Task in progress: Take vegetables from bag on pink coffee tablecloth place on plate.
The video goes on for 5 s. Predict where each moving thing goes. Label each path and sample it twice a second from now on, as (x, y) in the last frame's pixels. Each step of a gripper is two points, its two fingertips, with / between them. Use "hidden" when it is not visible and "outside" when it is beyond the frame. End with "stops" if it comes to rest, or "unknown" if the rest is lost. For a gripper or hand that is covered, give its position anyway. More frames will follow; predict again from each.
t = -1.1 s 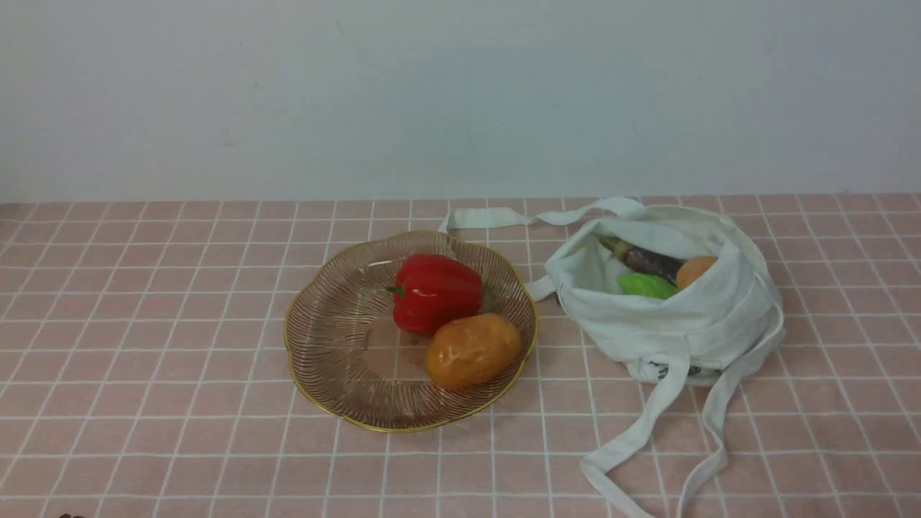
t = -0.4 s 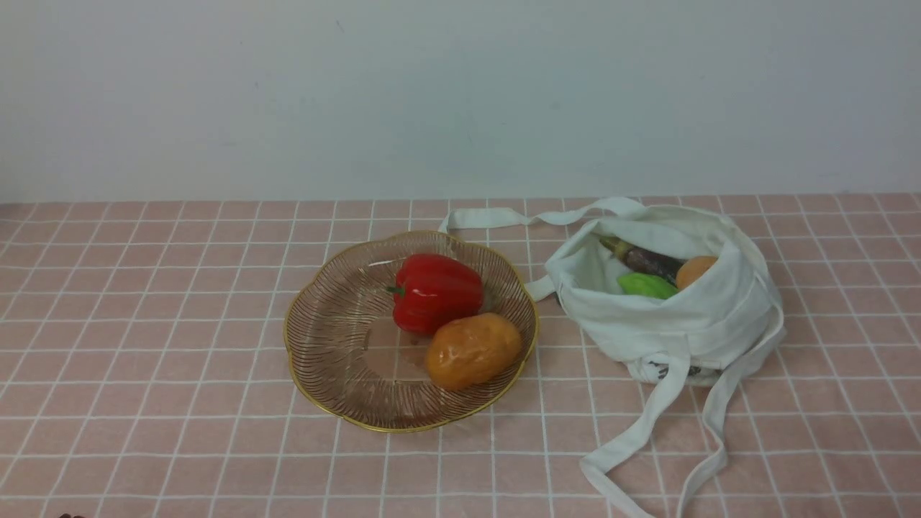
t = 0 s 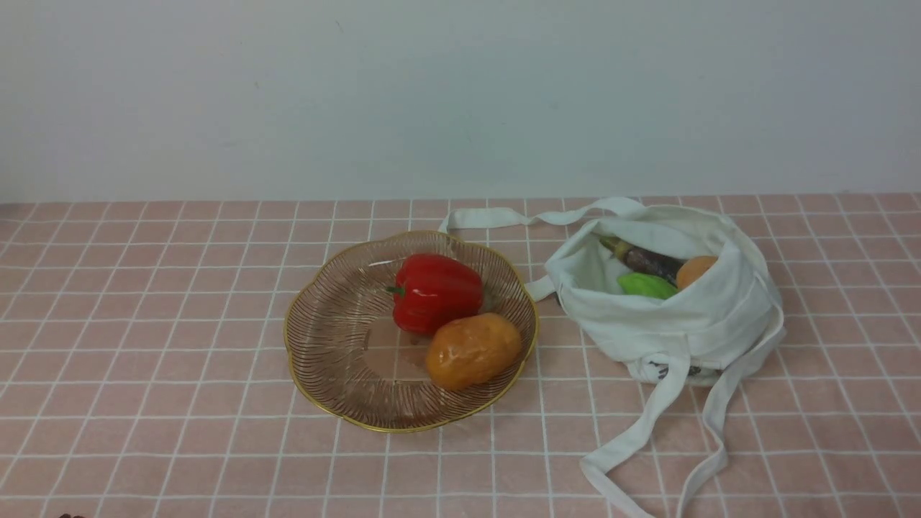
green gourd: (652, 291) (652, 291) (652, 291) (652, 291) (652, 291) (652, 291) (662, 290) (663, 279) (654, 256) (609, 176) (461, 249)
white cloth bag: (668, 298) (668, 298) (668, 298) (668, 298) (668, 298) (668, 298) (677, 300) (683, 298) (687, 295) (682, 298) (681, 299)
robot's right gripper: outside outside outside (889, 243)/(891, 242) (602, 251)/(625, 241) (639, 263)/(672, 252) (651, 318)/(694, 294) (641, 324)/(683, 297) (642, 254)/(669, 240) (626, 170)/(659, 162) (405, 259)/(433, 250)

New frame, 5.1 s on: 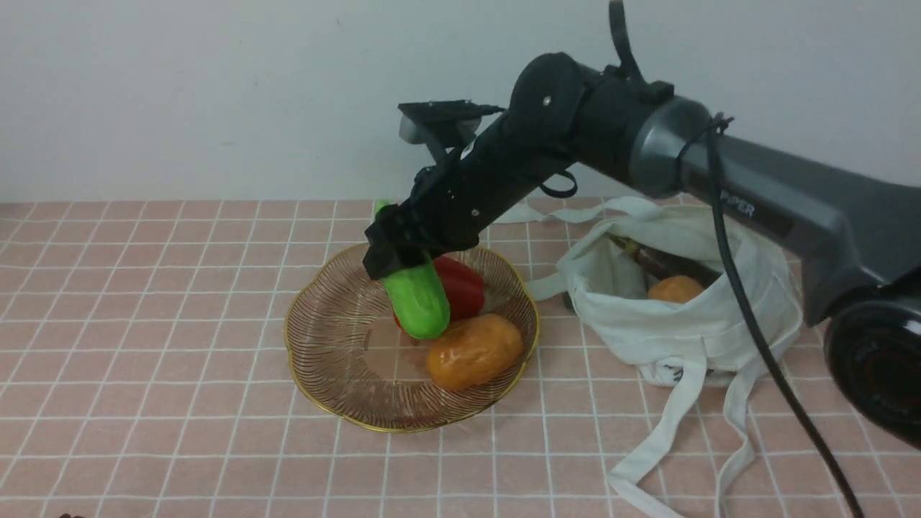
green gourd: (412, 283) (367, 330) (358, 327) stops
robot's right gripper: (386, 281)/(417, 268) (403, 261)/(452, 246) outside outside outside outside outside outside outside stops

